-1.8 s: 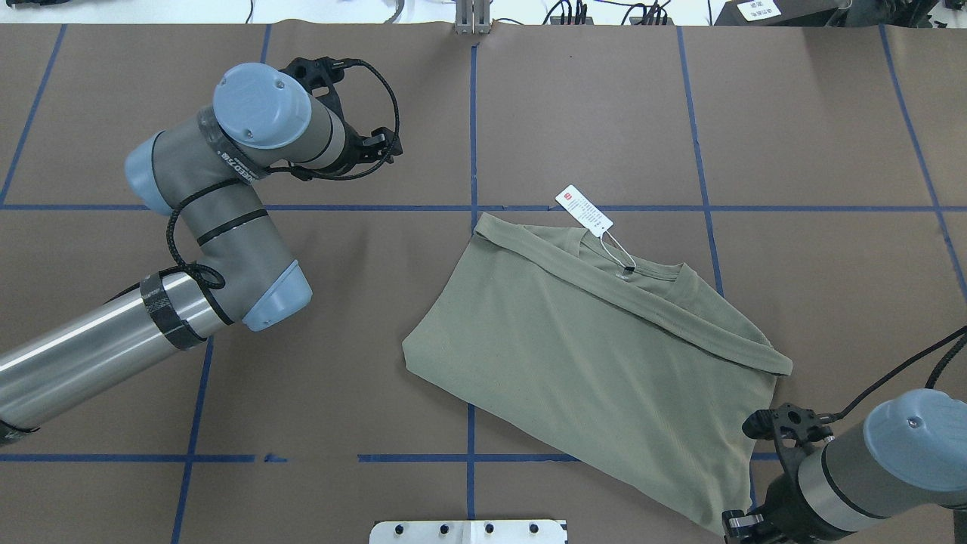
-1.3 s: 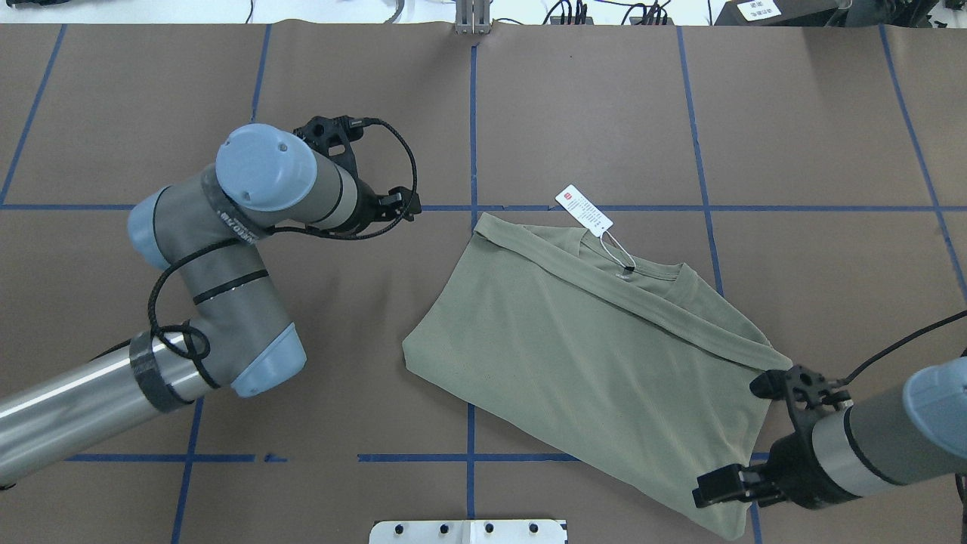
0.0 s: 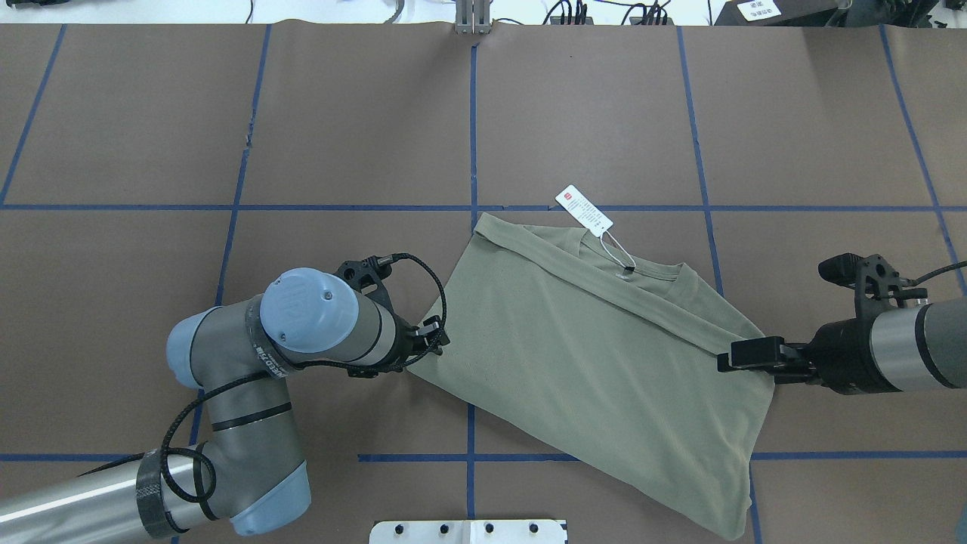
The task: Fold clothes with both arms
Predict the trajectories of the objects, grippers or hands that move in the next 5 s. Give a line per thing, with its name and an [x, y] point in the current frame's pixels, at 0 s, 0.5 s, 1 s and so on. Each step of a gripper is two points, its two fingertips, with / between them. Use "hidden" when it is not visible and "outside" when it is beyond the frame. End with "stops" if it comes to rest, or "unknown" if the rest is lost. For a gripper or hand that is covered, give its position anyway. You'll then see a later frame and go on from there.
olive green shirt: [607, 360] [605, 360] [571, 338] [535, 302] [514, 269] [512, 253] stops
robot's left gripper: [405, 362]/[435, 349] [418, 349]/[421, 347] [385, 271]/[388, 270] [389, 181]/[393, 180] [405, 128]/[408, 127] [416, 113]/[419, 112] [422, 107]/[427, 106] [400, 98]/[435, 95] [378, 83]/[426, 82] [337, 114]/[389, 116] [286, 140]/[346, 145]
robot's right gripper: [719, 363]/[771, 374] [722, 358]/[774, 370] [724, 352]/[776, 364] [719, 347]/[771, 360] [718, 347]/[770, 360] [716, 347]/[767, 359] [707, 342]/[758, 355] [694, 336]/[745, 349] [672, 322]/[726, 334] [612, 282]/[670, 285] [570, 247]/[624, 240]

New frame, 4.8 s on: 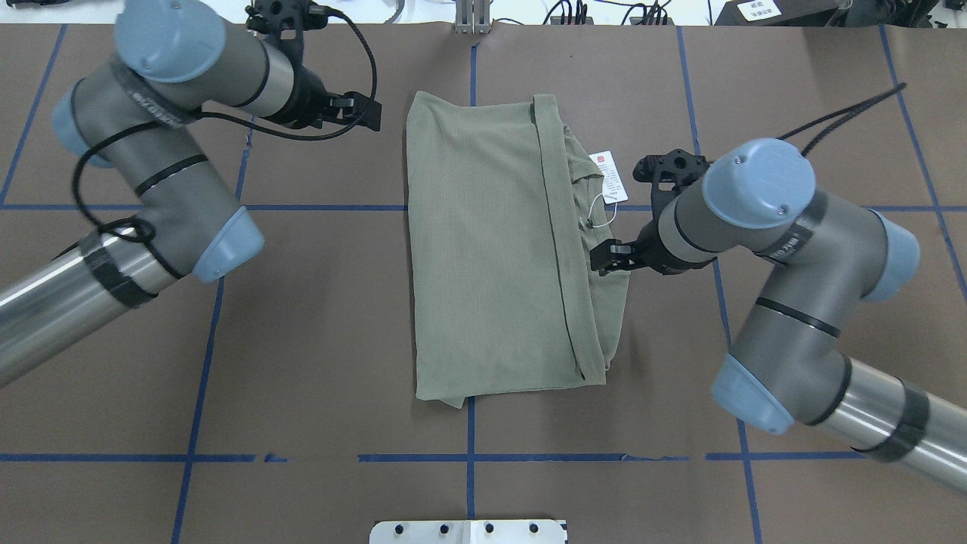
robot's left gripper: [307, 131]/[362, 134] [280, 145]/[341, 150] [279, 150]/[340, 154] [279, 151]/[341, 155] [282, 152]/[343, 156] [287, 157]/[348, 161] [294, 166]/[355, 170] [306, 179]/[366, 181] stops
robot's right gripper: [589, 260]/[645, 255] [559, 246]/[612, 236] [549, 286]/[603, 274] [552, 346]/[608, 331] [565, 366]/[621, 350] [577, 369]/[632, 353] [592, 359]/[647, 343] [630, 348]/[684, 332] [660, 336]/[715, 319] [599, 307]/[653, 288] [578, 297]/[630, 279]

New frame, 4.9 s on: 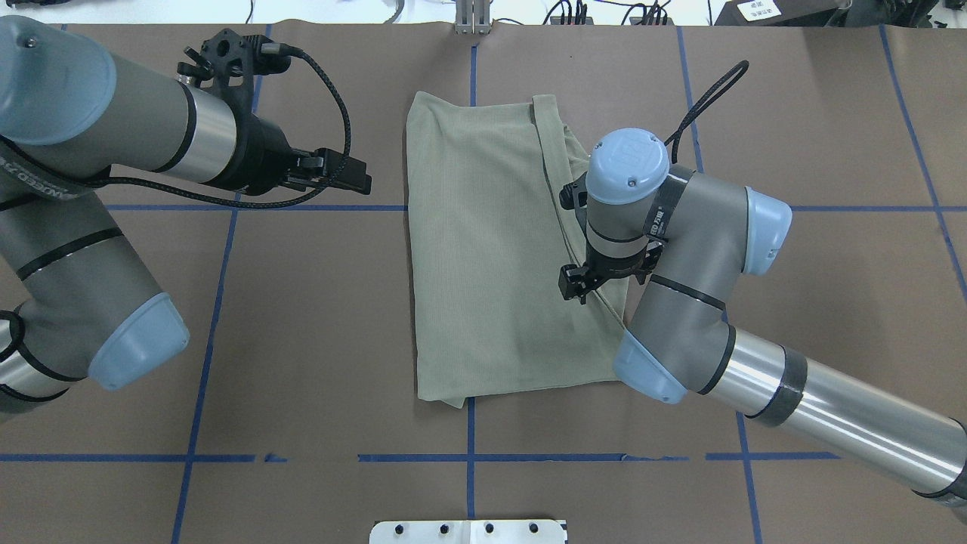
robot's right gripper: [580, 299]/[633, 280] [575, 289]/[625, 272] [585, 276]/[635, 258] [598, 260]/[648, 241] [616, 246]/[666, 227] [577, 197]/[628, 180] [557, 189]/[606, 172] [552, 202]/[600, 185] [559, 206]/[606, 189] [577, 198]/[624, 180] [615, 181]/[662, 162]

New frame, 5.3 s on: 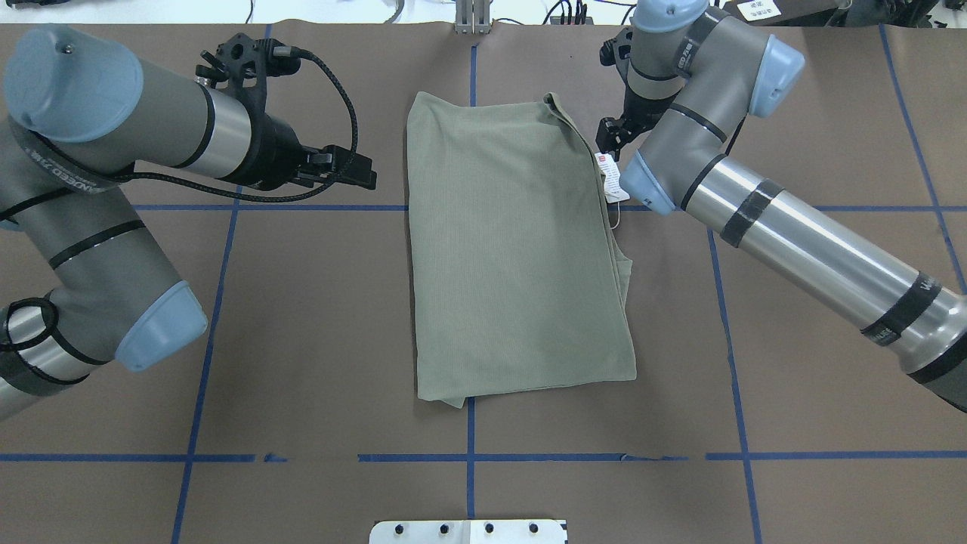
robot's left gripper: [316, 179]/[372, 181] [314, 178]/[370, 181] [314, 176]/[369, 178] [312, 175]/[367, 177] [311, 177]/[366, 179] [320, 195]/[373, 194] [371, 288]/[425, 270] [407, 378]/[458, 349] [414, 410]/[463, 377] [414, 394]/[458, 363] [426, 387]/[463, 361]
robot's right gripper: [616, 160]/[664, 142] [585, 134]/[634, 116] [558, 135]/[605, 118] [550, 131]/[596, 116] [580, 111]/[627, 97] [588, 109]/[637, 98] [614, 159]/[667, 151] [645, 210]/[700, 205] [641, 225]/[697, 220] stops

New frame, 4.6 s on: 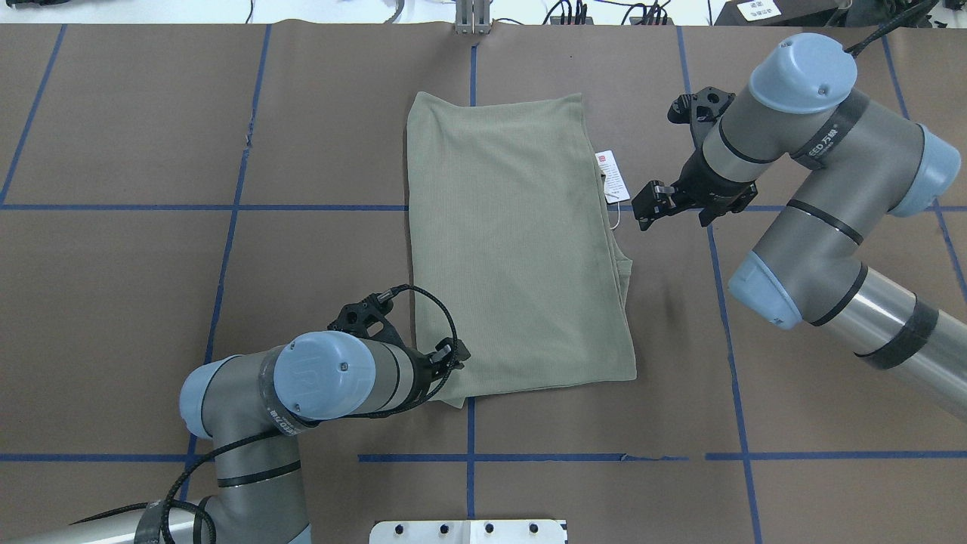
olive green shirt: [514, 251] [514, 251] [513, 251] [510, 254] [509, 256] [509, 256] [509, 257] [509, 257] [509, 258] [505, 271] [500, 309]
robot's left gripper: [416, 391]/[459, 361] [426, 386]/[464, 360] [438, 369]/[447, 364] [441, 371]/[447, 367] [446, 372]/[452, 368] [447, 373]/[453, 369] [447, 373]/[453, 369] [447, 373]/[453, 369] [447, 372]/[453, 369] [446, 376]/[452, 372] [426, 435]/[433, 431]
robot's right gripper: [642, 226]/[698, 222] [643, 225]/[698, 221] [638, 225]/[694, 222] [598, 253]/[653, 261] [577, 322]/[629, 347] [577, 354]/[627, 383] [582, 363]/[632, 392] [590, 371]/[621, 389] [593, 376]/[597, 379] [585, 371]/[589, 374] [597, 408]/[601, 410]

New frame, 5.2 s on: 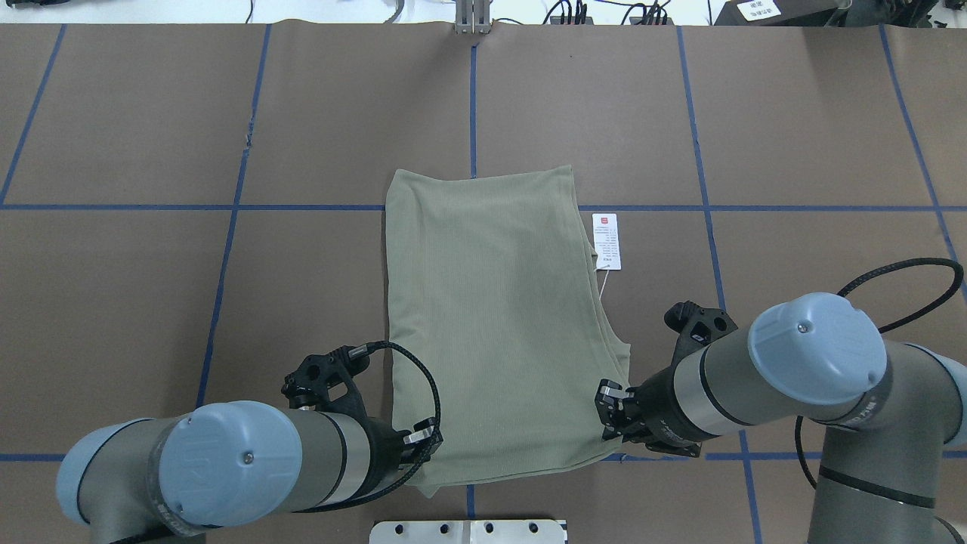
olive green shirt: [499, 329] [493, 319] [496, 282] [494, 274] [493, 262] stops
robot's left gripper: [419, 451]/[426, 448] [413, 429]/[421, 426] [413, 324]/[420, 321] [414, 269]/[420, 266] [398, 188]/[408, 184] [340, 149]/[387, 132] [271, 145]/[325, 134] [96, 123]/[156, 128] outside outside outside
robot's right gripper: [605, 430]/[610, 432] [582, 410]/[587, 413] [566, 301]/[570, 304] [549, 247]/[553, 250] [549, 196]/[556, 202] [544, 145]/[577, 176] [582, 129]/[625, 164] [766, 134]/[817, 154] outside outside outside

